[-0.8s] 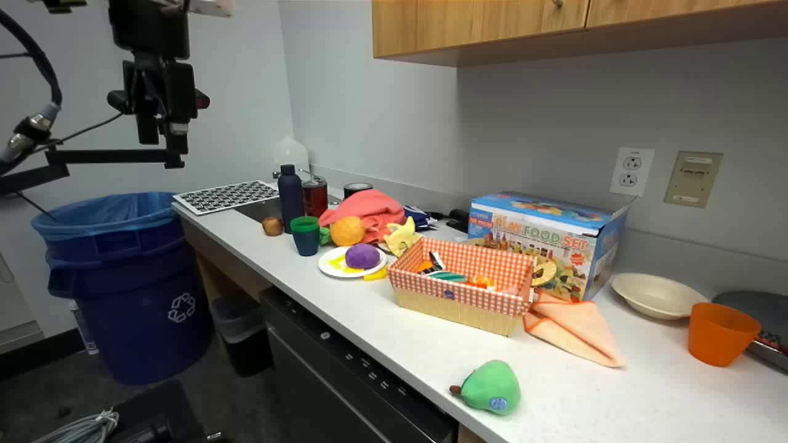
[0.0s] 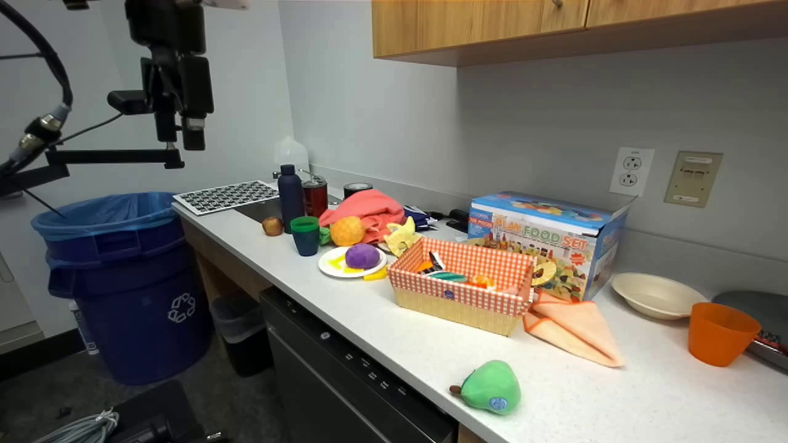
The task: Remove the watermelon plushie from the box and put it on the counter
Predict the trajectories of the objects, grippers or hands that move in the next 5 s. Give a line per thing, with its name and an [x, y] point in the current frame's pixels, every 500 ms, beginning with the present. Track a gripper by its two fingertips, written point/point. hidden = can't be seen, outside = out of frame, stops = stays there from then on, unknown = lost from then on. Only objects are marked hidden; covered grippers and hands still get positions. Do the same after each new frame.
watermelon slice plushie: [445, 279] [445, 279] [445, 279] [445, 279] [445, 279] [445, 279] [445, 279] [444, 278] [442, 272] [439, 260] [437, 230]
black two-finger gripper: [167, 140]/[195, 149] [280, 142]/[315, 146] [360, 151]/[399, 153] [390, 171]/[428, 177] [421, 191]/[458, 201] [430, 235]/[466, 245] [436, 268]/[471, 279] [437, 270]/[468, 279] [444, 265]/[460, 270] [449, 253]/[454, 255] [447, 221]/[452, 222]

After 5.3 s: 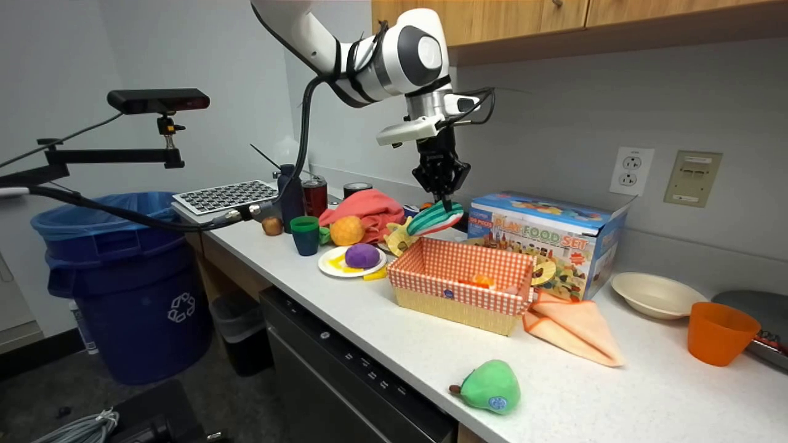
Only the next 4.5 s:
watermelon slice plushie: [435, 219] [406, 228] [393, 244] [390, 252] stops
black two-finger gripper: [443, 208]/[449, 209] [411, 216]/[416, 218] [396, 231]/[402, 233] [388, 235]/[401, 238] [377, 226]/[406, 230] [378, 213]/[414, 218] [396, 212]/[433, 217] stops

